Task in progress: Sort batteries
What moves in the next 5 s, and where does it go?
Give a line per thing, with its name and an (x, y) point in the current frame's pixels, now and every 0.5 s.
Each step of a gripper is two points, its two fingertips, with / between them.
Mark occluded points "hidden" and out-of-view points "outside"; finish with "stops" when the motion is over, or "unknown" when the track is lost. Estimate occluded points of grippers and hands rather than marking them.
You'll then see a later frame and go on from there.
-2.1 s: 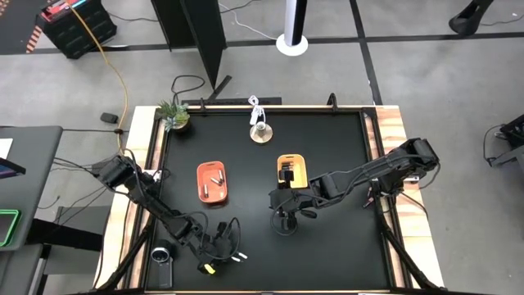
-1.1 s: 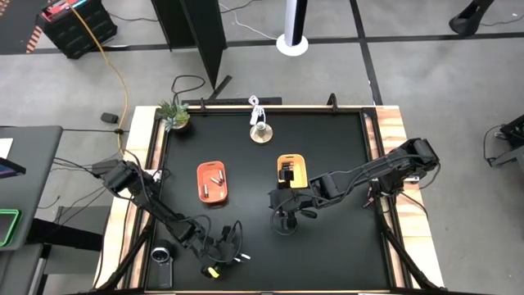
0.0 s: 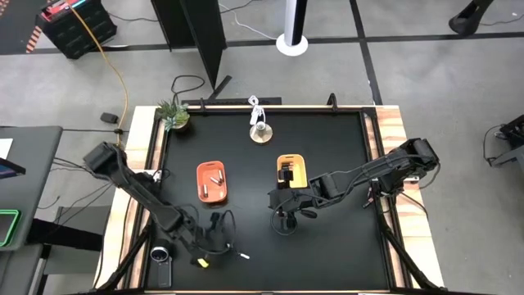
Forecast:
silver battery: (244, 256) (244, 256) (244, 256) (244, 256) (244, 256) (244, 255) (245, 252) (241, 238) (226, 203) (216, 183) (216, 182)
left gripper: (224, 249)/(227, 244) (219, 216)/(221, 209) (214, 183)/(215, 174) (223, 231)/(225, 223) (233, 257)/(236, 249) (238, 257)/(241, 250) (240, 254)/(243, 249) (237, 240)/(239, 235) (223, 206)/(223, 201) (215, 186)/(213, 181) (215, 185)/(213, 180)
right gripper: (281, 170)/(290, 170) (273, 176)/(282, 176) (265, 181)/(274, 181) (262, 176)/(271, 176) (265, 172)/(275, 172) (267, 173)/(277, 173) (267, 173)/(277, 173) (267, 173)/(277, 173) (267, 173)/(277, 173) (271, 171)/(281, 171) (302, 162)/(311, 163)

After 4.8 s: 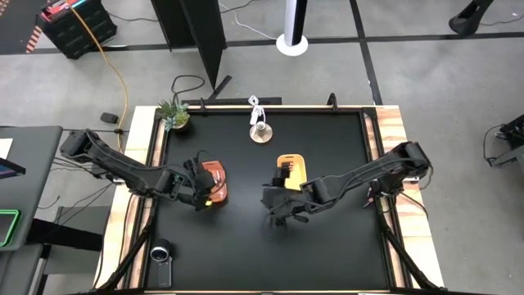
right gripper: (278, 168)/(287, 168) (330, 162)/(339, 166) (350, 190)/(356, 197) (357, 198)/(364, 204) (360, 199)/(367, 205) (362, 200)/(369, 206) (364, 200)/(370, 206) (365, 200)/(370, 205) (363, 202)/(367, 205) (349, 202)/(353, 206) (329, 198)/(334, 201)

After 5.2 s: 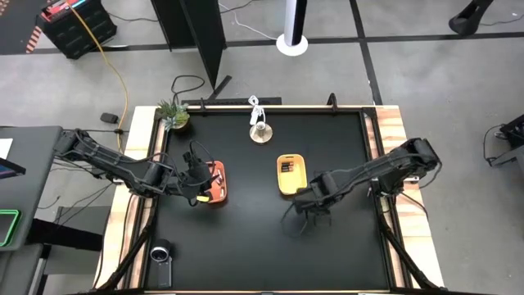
right gripper: (321, 195)/(326, 197) (306, 185)/(309, 190) (292, 175)/(292, 182) (302, 170)/(303, 178) (343, 186)/(347, 193) (345, 202)/(351, 207) (344, 206)/(351, 206) (354, 203)/(360, 197) (359, 207)/(366, 201) stops

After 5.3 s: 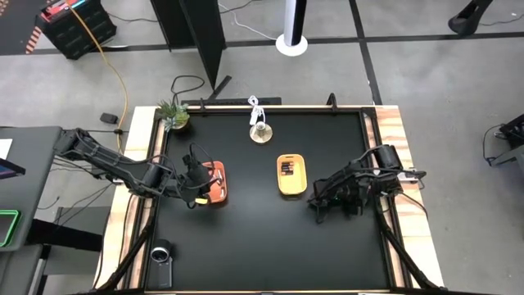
right gripper: (362, 206)/(368, 200) (362, 205)/(367, 199) (359, 205)/(365, 199) (353, 206)/(359, 203) (360, 200)/(366, 204) (365, 196)/(371, 202) stops

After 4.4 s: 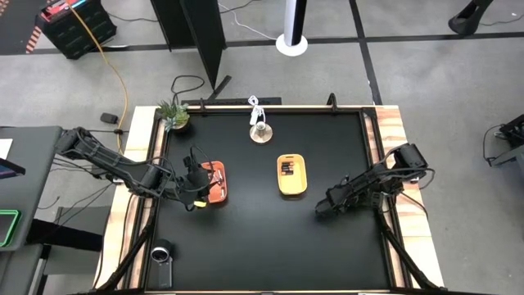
right gripper: (369, 194)/(374, 201) (368, 194)/(373, 201) (365, 192)/(370, 199) (366, 191)/(370, 198) (369, 190)/(373, 197) (370, 190)/(374, 198) (369, 191)/(374, 198) (369, 193)/(373, 199) (361, 196)/(365, 198) (353, 200)/(358, 198) (348, 204)/(354, 198)

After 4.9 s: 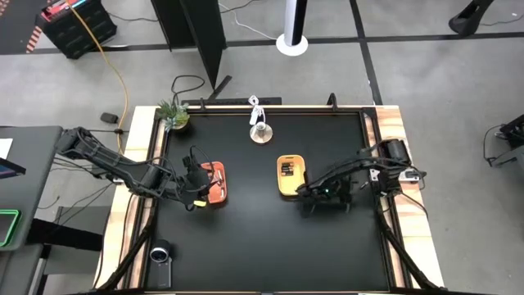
right gripper: (347, 203)/(352, 197) (354, 205)/(360, 200) (358, 206)/(365, 200) (359, 205)/(366, 199) (359, 203)/(366, 197) (359, 202)/(366, 197) (358, 204)/(364, 199) (356, 206)/(363, 200) (355, 208)/(361, 202) (352, 210)/(359, 204) (350, 211)/(357, 206)

